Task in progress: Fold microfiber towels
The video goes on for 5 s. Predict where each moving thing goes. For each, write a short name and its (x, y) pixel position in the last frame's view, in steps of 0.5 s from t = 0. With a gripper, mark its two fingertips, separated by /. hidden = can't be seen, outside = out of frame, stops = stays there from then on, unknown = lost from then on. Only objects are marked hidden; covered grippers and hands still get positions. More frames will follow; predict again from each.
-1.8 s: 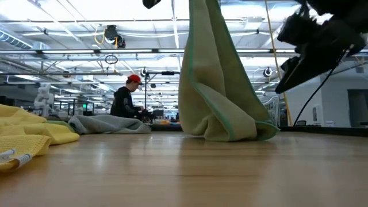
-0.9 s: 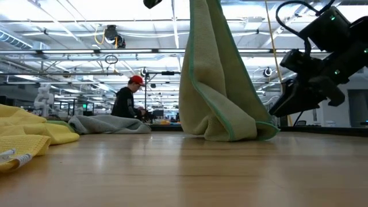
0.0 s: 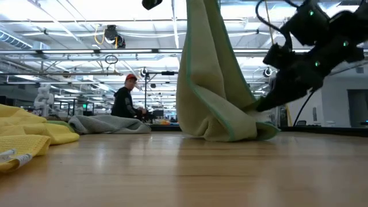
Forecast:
green microfiber towel: (216, 81) (219, 69) (220, 59) (225, 80) (232, 103) (252, 98) (241, 104) (242, 116) (245, 124) (247, 126) (247, 127)
robot's left gripper: outside outside outside outside outside (177, 22)/(178, 22) (181, 34)/(182, 34) (189, 45)/(189, 44) (192, 68)/(192, 68) (195, 83)/(195, 82) (194, 81)/(195, 80)
robot's right gripper: (258, 108)/(258, 108) (273, 35)/(273, 35) outside outside outside (319, 22)/(319, 22) (328, 57)/(328, 57) (357, 89)/(357, 89) outside outside outside

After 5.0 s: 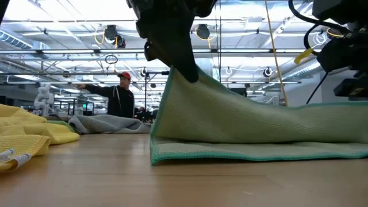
green microfiber towel: (247, 126) (247, 131) (262, 142) (262, 142) (264, 142) (265, 142) (265, 142) (264, 142) (245, 143) (193, 144) (193, 144)
robot's left gripper: (194, 80)/(195, 80) (194, 96)/(197, 93) (181, 77)/(189, 58) (190, 99)/(201, 83) (158, 142)/(164, 138) (203, 89)/(206, 86) (213, 109)/(214, 108) (235, 106)/(235, 106) (179, 161)/(179, 161) (139, 105)/(139, 105) (128, 87)/(128, 84)
robot's right gripper: outside outside outside outside outside outside outside (340, 7)/(340, 7) outside (313, 24)/(313, 25) (305, 30)/(305, 31)

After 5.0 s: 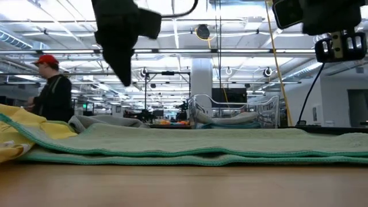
green microfiber towel: (193, 144) (193, 144) (193, 144) (193, 144) (192, 144) (183, 138) (169, 127) (164, 121) stops
robot's left gripper: (128, 87)/(128, 84) (97, 115)/(97, 108) (115, 116)/(112, 105) (102, 132)/(98, 122) (95, 137)/(93, 135) (126, 102)/(126, 101) (140, 63)/(140, 62) (138, 48)/(138, 47) (135, 47)/(135, 46) (136, 48)/(136, 47) (136, 55)/(139, 48)
robot's right gripper: (305, 30)/(305, 31) (325, 41)/(325, 42) (341, 38)/(341, 38) (345, 41)/(344, 41) (290, 38)/(290, 38) (229, 31)/(229, 43) (188, 39)/(186, 63) (164, 29)/(155, 55) (162, 36)/(151, 56) (157, 51)/(150, 62) (149, 52)/(148, 53)

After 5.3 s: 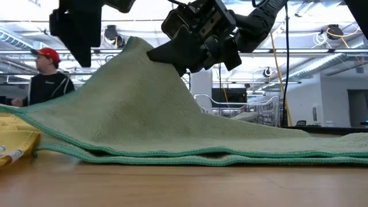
green microfiber towel: (167, 121) (168, 117) (175, 115) (178, 116) (181, 118) (181, 118) (181, 118) (183, 106) (197, 85) (216, 70) (244, 89)
robot's left gripper: (88, 67)/(97, 48) (77, 97)/(87, 62) (99, 114)/(110, 84) (119, 126)/(128, 105) (103, 139)/(104, 115) (75, 143)/(75, 124) (83, 139)/(85, 126) (79, 115)/(79, 114) (136, 10)/(136, 10) outside (187, 19)/(187, 19)
robot's right gripper: (151, 56)/(151, 56) (153, 48)/(153, 48) (164, 45)/(164, 45) (169, 51)/(169, 51) (169, 51)/(169, 51) (169, 51)/(169, 51) (169, 51)/(169, 51) (172, 43)/(172, 43) outside outside (234, 11)/(233, 13)

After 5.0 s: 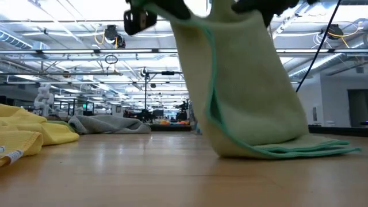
green microfiber towel: (244, 89) (238, 110) (229, 117) (223, 118) (212, 120) (197, 124) (179, 131) (162, 137) (158, 138) (174, 141) (231, 145)
robot's left gripper: (187, 19)/(187, 19) (194, 57)/(194, 57) (186, 57)/(186, 57) (177, 63)/(177, 63) (162, 71)/(162, 71) (126, 82)/(126, 82) (54, 124)/(54, 124) (13, 131)/(13, 131) (13, 132)/(13, 132) (41, 133)/(40, 133) (103, 126)/(103, 127)
robot's right gripper: (234, 11)/(233, 13) (235, 43)/(234, 61) (205, 48)/(205, 66) (175, 55)/(169, 71) (161, 62)/(152, 78) (140, 82)/(136, 99) (123, 99)/(126, 112) (115, 101)/(117, 115) (176, 84)/(173, 98) (262, 105)/(256, 116) outside

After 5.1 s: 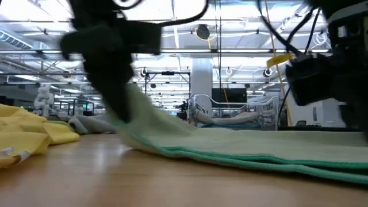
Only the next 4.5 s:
green microfiber towel: (244, 146) (244, 143) (244, 140) (242, 140) (241, 140) (241, 140) (243, 139) (246, 127) (244, 109) (244, 95)
robot's left gripper: (127, 122)/(127, 122) (182, 101)/(182, 101) (177, 93)/(177, 93) (172, 96)/(172, 96) (169, 99)/(169, 99) (168, 100)/(168, 100) (165, 102)/(164, 102) (164, 72)/(164, 72) (172, 33)/(172, 32) outside
robot's right gripper: outside outside (226, 46)/(228, 69) (183, 56)/(175, 76) (177, 78)/(166, 95) (179, 87)/(167, 104) (176, 92)/(175, 94) (210, 59)/(210, 59) (239, 41)/(239, 41) outside

